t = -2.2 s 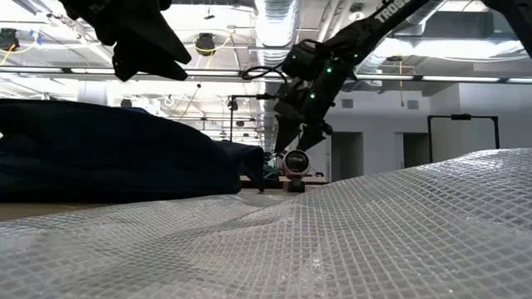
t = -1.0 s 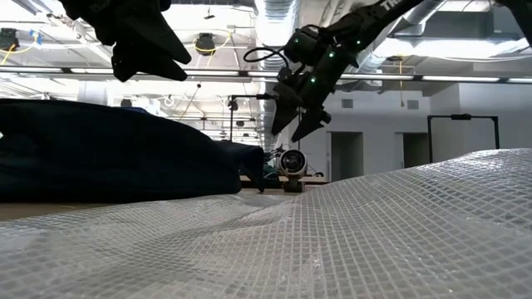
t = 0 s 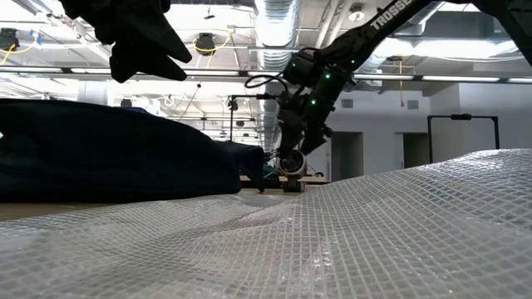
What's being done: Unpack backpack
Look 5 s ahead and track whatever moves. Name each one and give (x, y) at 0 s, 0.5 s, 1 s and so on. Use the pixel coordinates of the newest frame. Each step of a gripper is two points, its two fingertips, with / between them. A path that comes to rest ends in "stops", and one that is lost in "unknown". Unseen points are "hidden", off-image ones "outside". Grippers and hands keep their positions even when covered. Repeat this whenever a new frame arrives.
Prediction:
black camera with silver ring: (293, 169) (288, 169) (286, 167) (285, 138) (309, 86) (352, 86) (401, 127) (382, 145) (324, 156) (323, 165) (329, 174)
left gripper: (190, 60)/(186, 78) (190, 60)/(186, 78) (188, 61)/(184, 79) (182, 56)/(179, 74) (175, 47)/(173, 66) (175, 51)/(175, 68) (179, 56)/(177, 71) stops
right gripper: (280, 159)/(300, 156) (277, 165)/(292, 163) (278, 167)/(288, 165) (283, 134)/(294, 134) (313, 76)/(324, 82) (353, 73)/(366, 78) (406, 118)/(416, 115) (380, 140)/(389, 135) (311, 153)/(322, 160) (305, 138)/(324, 146) (299, 120)/(321, 130)

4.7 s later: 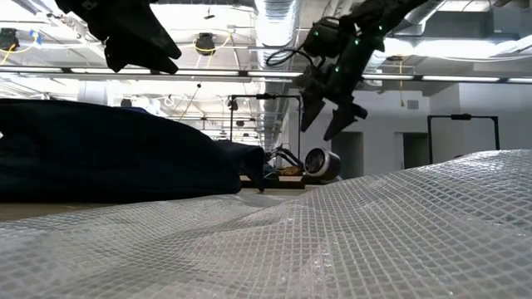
black camera with silver ring: (322, 169) (334, 178) stops
flat pink box: (336, 192) (341, 192) (341, 192) (341, 192) (341, 192) (341, 192) (341, 192) (340, 192) (350, 173) (416, 104) (515, 146)
left gripper: (180, 56)/(178, 71) (180, 56)/(177, 71) (176, 59)/(174, 74) (174, 60)/(172, 76) (173, 57)/(170, 74) (180, 58)/(173, 75) (176, 58)/(172, 74) (171, 64)/(169, 78) (167, 69)/(165, 82) (163, 74)/(164, 84) (134, 101)/(157, 90)
right gripper: (303, 132)/(325, 140) (296, 112)/(318, 124) (298, 110)/(322, 123) (329, 118)/(350, 128) (378, 117)/(386, 126) (364, 115)/(376, 127) (332, 151)/(363, 158) (321, 190)/(356, 189) (329, 174)/(357, 171) (383, 106)/(410, 96) (512, 148)/(509, 139)

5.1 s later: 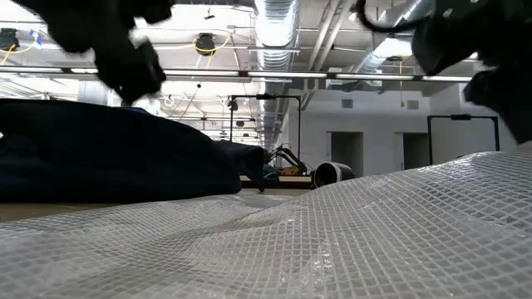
flat pink box: (528, 151) hidden hidden hidden hidden (249, 158) hidden hidden hidden hidden hidden
translucent mesh zipper pouch: (299, 233) (299, 233) (299, 223) (308, 191) (273, 169) (219, 120) (279, 168) (295, 212) stops
left gripper: (130, 105)/(156, 91) (164, 193)/(177, 186) (196, 195)/(207, 186) (193, 193)/(206, 186) (182, 197)/(196, 189) (175, 199)/(188, 191) (172, 197)/(185, 189) (176, 193)/(190, 184) (175, 125)/(181, 120) (147, 130)/(155, 125) (143, 130)/(151, 125)
right gripper: (529, 154)/(522, 145) (479, 177)/(512, 180) (404, 186)/(430, 190) (339, 173)/(360, 177) (304, 167)/(332, 169) (269, 141)/(316, 140) (378, 131)/(410, 140) (530, 87)/(530, 91) (383, 131)/(405, 133) (317, 157)/(349, 160) (315, 183)/(345, 183)

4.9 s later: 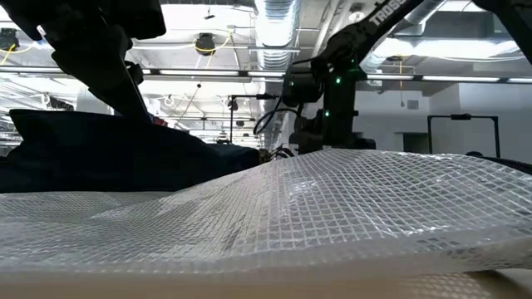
black camera with silver ring: hidden hidden (368, 117) (474, 120) (459, 137) hidden (274, 104) (231, 108) (257, 148) hidden hidden
flat pink box: hidden hidden hidden hidden hidden hidden (241, 187) (212, 183) hidden hidden hidden
translucent mesh zipper pouch: (295, 214) (295, 214) (295, 214) (295, 214) (291, 221) (308, 181) (261, 128) (194, 114) (264, 130) (307, 165) (312, 172)
dark navy backpack: (118, 158) (118, 158) (118, 159) (120, 164) (123, 169) (123, 169) (123, 169) hidden (123, 169) stops
left gripper: (146, 130)/(154, 125) (125, 136)/(134, 130) (126, 163)/(136, 154) (121, 168)/(130, 159) (125, 211)/(141, 204) (130, 210)/(150, 202) (141, 210)/(157, 202) outside (144, 210)/(160, 201) stops
right gripper: (314, 184)/(346, 184) (320, 178)/(339, 178) (372, 120)/(382, 115) (500, 137)/(478, 129) (472, 162)/(457, 149) (407, 166)/(424, 166) (287, 127)/(303, 123) (233, 100)/(259, 98) (285, 110)/(324, 113) (412, 90)/(424, 91) (405, 141)/(430, 141)

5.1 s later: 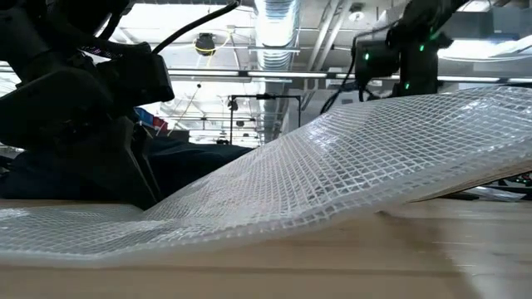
translucent mesh zipper pouch: (312, 172) (312, 174) (312, 176) (312, 178) (312, 180) (312, 181) (309, 193) stops
right gripper: (399, 154)/(428, 154) (394, 173)/(423, 173) (391, 184)/(419, 184) (393, 175)/(421, 175) (397, 164)/(425, 164) (399, 170)/(424, 170) (399, 180)/(420, 180) (395, 178)/(416, 178) (389, 171)/(411, 171) (379, 172)/(405, 172) (376, 184)/(396, 184)

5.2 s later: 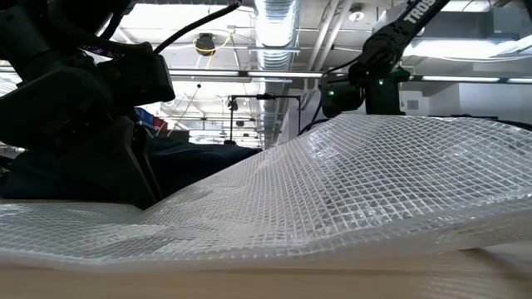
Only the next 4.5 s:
right gripper: (377, 184)/(391, 184) (363, 163)/(378, 163) (422, 145)/(434, 144) (395, 161)/(408, 160) (383, 166)/(399, 166) (394, 157)/(412, 157) (405, 147)/(425, 147) (465, 137)/(482, 137) (424, 168)/(453, 168) (429, 181)/(455, 181)

